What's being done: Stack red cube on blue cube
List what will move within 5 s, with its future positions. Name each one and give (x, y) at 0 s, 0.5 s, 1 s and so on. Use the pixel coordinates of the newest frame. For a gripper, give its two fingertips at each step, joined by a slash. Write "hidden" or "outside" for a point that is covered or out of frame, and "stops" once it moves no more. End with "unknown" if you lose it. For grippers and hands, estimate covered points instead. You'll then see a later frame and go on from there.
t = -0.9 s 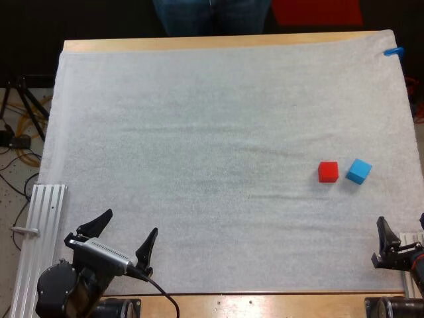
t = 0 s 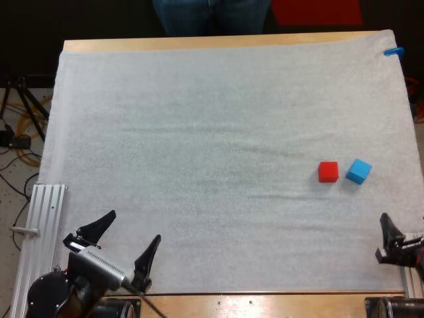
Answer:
red cube: (328, 172) (328, 172) (328, 172) (328, 172) (328, 172) (328, 172) (324, 172) (335, 156) (350, 148) (369, 154) (363, 166)
robot's left gripper: (116, 218)/(156, 239) (155, 208)/(185, 243) (175, 206)/(202, 242) stops
robot's right gripper: (384, 218)/outside (389, 200)/outside (373, 182)/(412, 166) (332, 162)/(369, 146) (319, 168)/(351, 155) (313, 172)/(342, 161) (317, 172)/(333, 166) (321, 149)/(338, 143) (340, 149)/(359, 142) (360, 151)/(379, 148) (354, 164)/(373, 162)

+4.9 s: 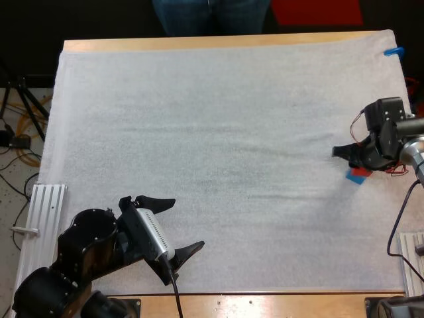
robot's left gripper: (175, 205)/(202, 241) (175, 205)/(202, 241) (175, 205)/(202, 241) (157, 184)/(191, 213) (107, 157)/(151, 172) (106, 163)/(150, 178) (78, 217)/(130, 239) (89, 251)/(137, 276) (105, 222)/(149, 242) (113, 221)/(153, 238) (113, 221)/(153, 238)
robot's right gripper: (355, 163)/(373, 160) (354, 163)/(381, 160) (353, 148)/(386, 144) (360, 128)/(396, 119) (383, 111)/(423, 103) outside outside outside (396, 205)/outside (384, 217)/outside (384, 217)/outside

